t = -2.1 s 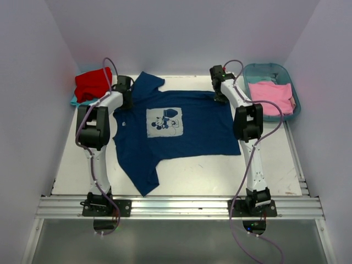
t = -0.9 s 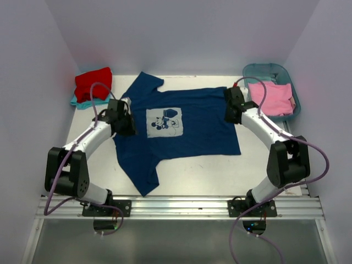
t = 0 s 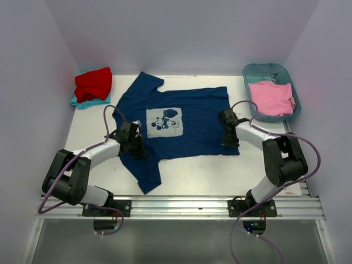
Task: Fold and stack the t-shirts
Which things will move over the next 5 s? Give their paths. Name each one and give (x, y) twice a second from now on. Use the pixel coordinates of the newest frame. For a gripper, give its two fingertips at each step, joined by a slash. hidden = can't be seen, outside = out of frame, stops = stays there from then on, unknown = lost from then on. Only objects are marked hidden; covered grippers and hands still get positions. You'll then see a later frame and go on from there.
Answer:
navy t-shirt with cartoon print: (169, 127) (171, 140) stops
robot's left gripper: (147, 157)/(147, 157) (142, 182)/(142, 182) (142, 164)/(145, 164) (144, 198)/(149, 199) (142, 206)/(147, 207) (147, 207)/(147, 207) (150, 194)/(150, 194) (153, 174)/(153, 174) (141, 158)/(155, 160) (156, 157)/(163, 159) (153, 148)/(159, 149)
robot's right gripper: (229, 147)/(229, 147) (233, 166)/(233, 166) (231, 156)/(238, 157) (230, 162)/(240, 164) (230, 161)/(242, 164) (230, 162)/(242, 164) (232, 162)/(244, 165) (232, 162)/(244, 165) (230, 163)/(242, 166) stops

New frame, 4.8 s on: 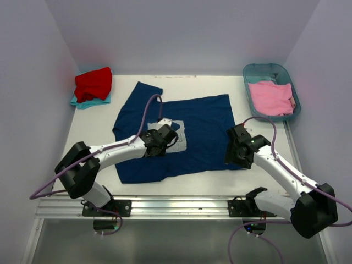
navy t-shirt with cartoon print: (172, 137) (172, 137) (172, 137) (172, 137) (172, 137) (172, 137) (172, 136) (172, 136) (172, 136) (172, 132) (171, 129)
robot's left gripper: (154, 149)/(160, 151) (152, 147)/(157, 148) (153, 151)/(158, 152) (153, 154)/(153, 154) (147, 148)/(147, 148) (141, 148)/(141, 148) (136, 147)/(136, 147) (134, 147)/(134, 147) (131, 144)/(131, 144) (122, 136)/(122, 136) (115, 131)/(115, 131)
robot's right gripper: (228, 163)/(240, 166) (228, 163)/(240, 166) (228, 163)/(240, 166) (228, 163)/(240, 166) (237, 161)/(253, 167) (247, 160)/(258, 168) (244, 162)/(251, 167) (245, 163)/(245, 163) (247, 164)/(247, 164) (245, 151)/(245, 151) (245, 138)/(245, 138)

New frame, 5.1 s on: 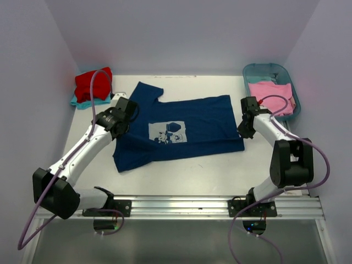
navy t-shirt with cartoon print: (171, 128) (171, 127) (171, 127) (171, 127) (171, 127) (171, 127) (171, 127) (170, 127) (169, 129) (167, 132) (173, 145)
robot's left gripper: (115, 129)/(115, 129) (114, 124)/(114, 124) (117, 121)/(117, 121) (117, 120)/(117, 120) (109, 113)/(128, 112) (134, 137)/(134, 137) (138, 144)/(138, 144) (136, 147)/(137, 147) (125, 159)/(129, 158) (126, 160)/(129, 159) (123, 159)/(126, 158)
robot's right gripper: (244, 136)/(244, 136) (242, 131)/(242, 131) (239, 129)/(239, 129) (238, 128)/(238, 128) (232, 120)/(244, 128) (237, 122)/(237, 122) (229, 144)/(229, 144) (229, 144)/(229, 144) (229, 145)/(229, 145) (225, 153)/(225, 153) (225, 182)/(225, 182)

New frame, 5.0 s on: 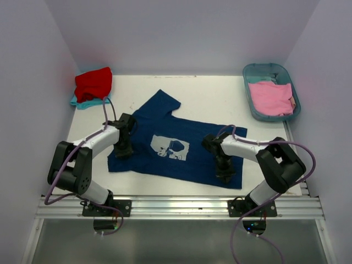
robot's left gripper: (123, 159)/(126, 158) (122, 159)/(125, 158) (135, 137)/(139, 137) (143, 127)/(146, 127) (149, 109)/(151, 109) (147, 124)/(147, 124) (148, 133)/(148, 133) (150, 139)/(150, 139) (146, 138)/(146, 138) (143, 142)/(143, 142) (151, 135)/(151, 135)
robot's right gripper: (226, 183)/(226, 183) (223, 176)/(223, 176) (186, 143)/(198, 142) (172, 141)/(172, 141) (175, 126)/(175, 126) (176, 141)/(176, 141) (173, 140)/(173, 140) (173, 140)/(173, 140) (174, 142)/(174, 142) stops

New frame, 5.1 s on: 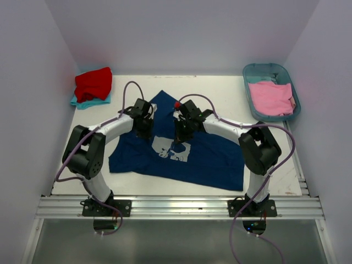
robot's left gripper: (150, 139)/(150, 139) (143, 142)/(143, 142) (137, 155)/(137, 155) (137, 146)/(137, 146) (128, 139)/(128, 139) (127, 139)/(127, 139) (127, 140)/(127, 140) stops
robot's right gripper: (175, 143)/(175, 143) (176, 144)/(176, 144) (176, 144)/(176, 144) (164, 141)/(165, 140) (140, 146)/(142, 145) (141, 150)/(144, 149) (138, 148)/(140, 146) (142, 148)/(142, 148) (143, 148)/(143, 148) (143, 142)/(143, 142) (152, 137)/(152, 137)

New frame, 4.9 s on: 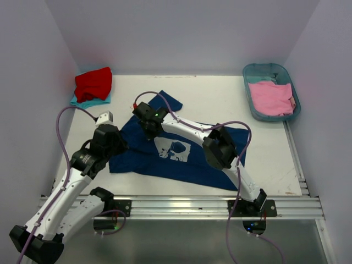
robot's left gripper: (126, 142)/(126, 142) (127, 143)/(127, 143) (127, 145)/(127, 145) (130, 135)/(132, 134) (137, 126)/(137, 126) (138, 131)/(138, 131) (137, 139)/(137, 139) (136, 146)/(137, 146) (132, 141)/(137, 140) (133, 140)/(135, 140) (135, 138)/(135, 138)
robot's right gripper: (151, 137)/(151, 137) (159, 135)/(159, 135) (163, 139)/(166, 138) (160, 138)/(167, 135) (170, 139)/(177, 136) (171, 140)/(178, 137) stops

